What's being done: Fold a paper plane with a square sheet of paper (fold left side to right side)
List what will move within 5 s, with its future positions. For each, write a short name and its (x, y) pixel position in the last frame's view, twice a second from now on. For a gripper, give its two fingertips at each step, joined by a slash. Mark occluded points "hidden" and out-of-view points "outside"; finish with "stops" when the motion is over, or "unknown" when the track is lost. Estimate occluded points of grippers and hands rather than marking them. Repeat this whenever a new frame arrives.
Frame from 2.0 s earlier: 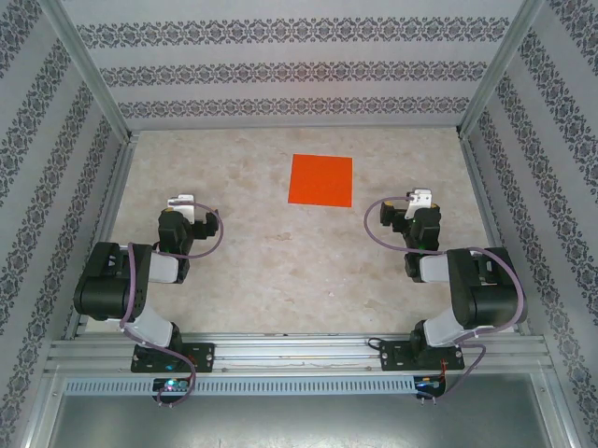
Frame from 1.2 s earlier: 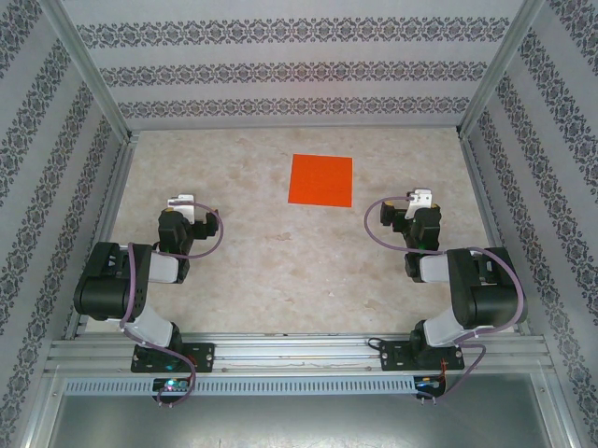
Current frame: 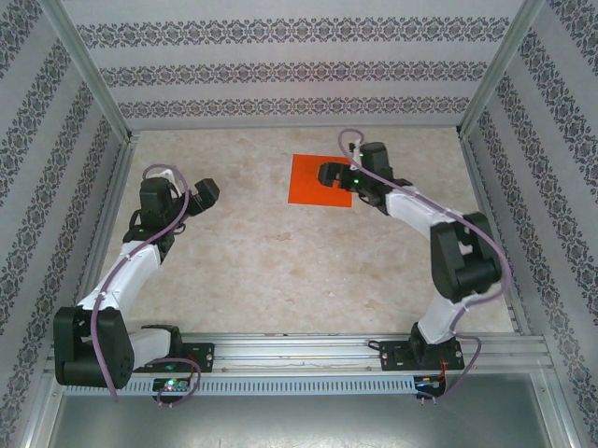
orange square sheet of paper: (320, 180) (320, 180) (320, 187) (317, 210) (313, 237) (313, 238) (313, 239) (311, 238) (309, 238) (308, 236) (312, 229)
robot's left gripper: (187, 198)/(212, 185) (208, 233)/(228, 218) (212, 239)/(231, 225) (215, 242)/(232, 227) (230, 249)/(245, 238) (264, 252)/(270, 248) (285, 252)/(289, 250) (286, 254)/(288, 253) (286, 254)/(289, 252) (286, 254)/(290, 251) (272, 240)/(286, 234)
robot's right gripper: (324, 172)/(350, 176) (299, 176)/(323, 183) (297, 188)/(322, 193) (292, 218)/(319, 222) (286, 244)/(315, 247) (305, 218)/(336, 220) (315, 225)/(345, 223) (312, 228)/(342, 227) (308, 230)/(337, 231) (306, 237)/(327, 237) (312, 233)/(321, 234)

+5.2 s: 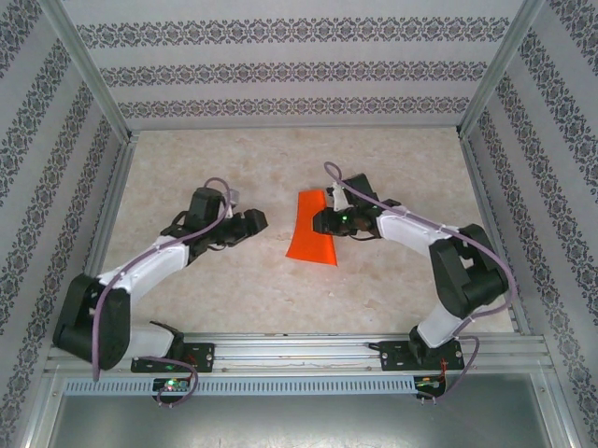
orange square sheet of paper: (313, 227) (307, 217) (298, 218) (296, 221) (299, 237) (295, 257) (295, 258) (298, 256) (306, 256) stops
robot's left gripper: (252, 232)/(268, 223) (260, 215)/(271, 214) (272, 215)/(279, 215) (278, 216)/(278, 216) (277, 239)/(277, 239) (271, 254)/(271, 253) (270, 257)/(274, 255) (280, 245)/(291, 240) (295, 252)/(305, 247) (301, 250)/(302, 250) (301, 250)/(302, 250)
robot's right gripper: (313, 227)/(320, 228) (310, 213)/(313, 212) (301, 223)/(302, 221) (300, 221)/(304, 218) (319, 218)/(335, 219) (324, 248)/(324, 248) (326, 255)/(326, 255) (325, 254)/(325, 254) (324, 253)/(324, 253) (324, 252)/(324, 252) (320, 240)/(332, 245)

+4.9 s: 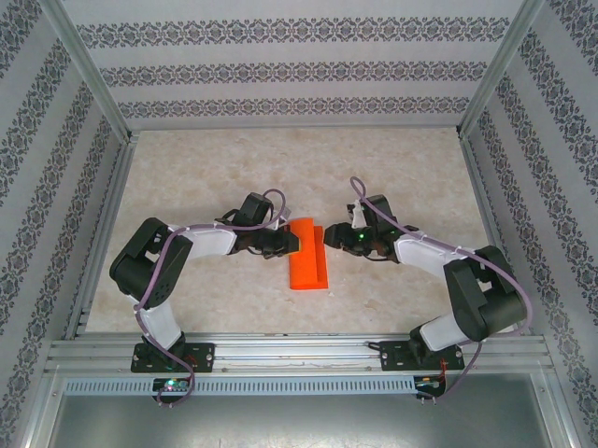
robot's left gripper: (301, 250)/(301, 250) (303, 250)/(303, 249) (297, 249)/(303, 247) (287, 249)/(301, 246) (292, 256)/(305, 254) stops
robot's right gripper: (324, 239)/(335, 244) (308, 245)/(315, 249) (312, 248)/(312, 248) (315, 250)/(315, 250) (316, 251)/(316, 251) (316, 244)/(326, 248) (344, 235)/(358, 241) (348, 238)/(362, 243) (348, 237)/(362, 242) (346, 239)/(360, 245) (328, 248)/(330, 249)

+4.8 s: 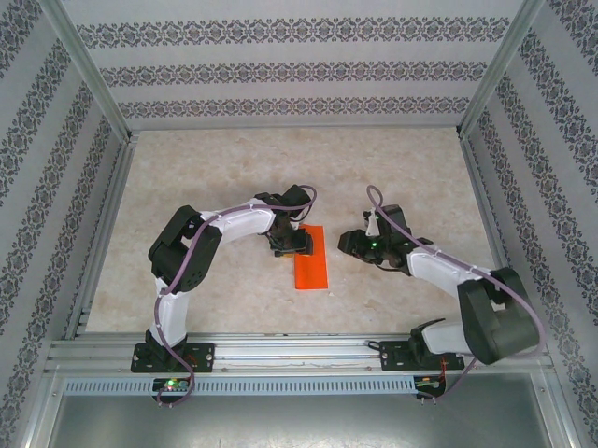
robot's left gripper: (292, 258)/(307, 257) (292, 258)/(307, 257) (292, 258)/(307, 257) (291, 257)/(308, 256) (284, 248)/(302, 248) (304, 250)/(308, 250) (298, 259)/(300, 259) (290, 258)/(291, 258) (287, 250)/(288, 249) (300, 257)/(301, 257) (300, 258)/(301, 257)
robot's right gripper: (339, 245)/(349, 249) (317, 251)/(317, 251) (319, 257)/(319, 257) stops

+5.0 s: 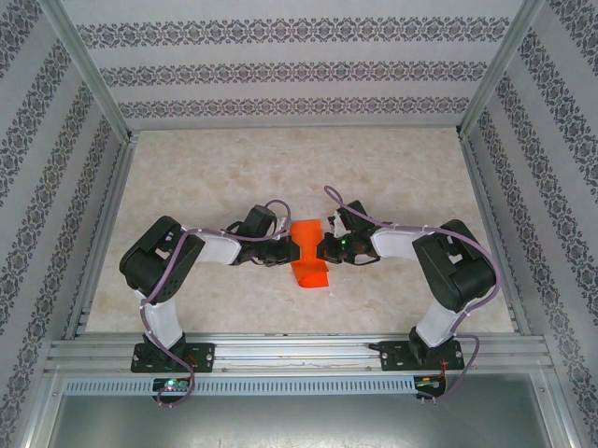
robot's left gripper: (300, 258)/(301, 257) (300, 258)/(301, 258) (300, 258)/(301, 258) (299, 257)/(301, 257) (302, 255)/(304, 254) (300, 260)/(302, 260) (299, 272)/(301, 272) (294, 276)/(296, 276) (302, 269)/(304, 269) (303, 276)/(304, 275) (300, 288)/(302, 288)
robot's right gripper: (317, 257)/(317, 257) (315, 251)/(315, 251) (305, 246)/(305, 246) stops

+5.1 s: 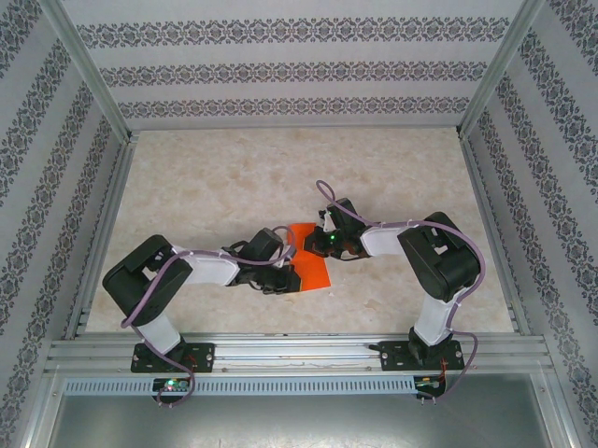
robot's left gripper: (299, 291)/(301, 291) (294, 290)/(295, 290) (299, 261)/(301, 261) (300, 264)/(302, 263) (300, 264)/(301, 263) (300, 263)/(302, 263) (301, 262)/(302, 262) (301, 252)/(302, 252) (301, 252)/(302, 251) (297, 246)/(298, 246) (292, 234)/(293, 233)
robot's right gripper: (306, 248)/(306, 249) (305, 248)/(306, 248) (306, 248)/(306, 248) (306, 249)/(306, 249) (309, 249)/(310, 249) (311, 265)/(312, 265) (311, 275)/(311, 275) stops

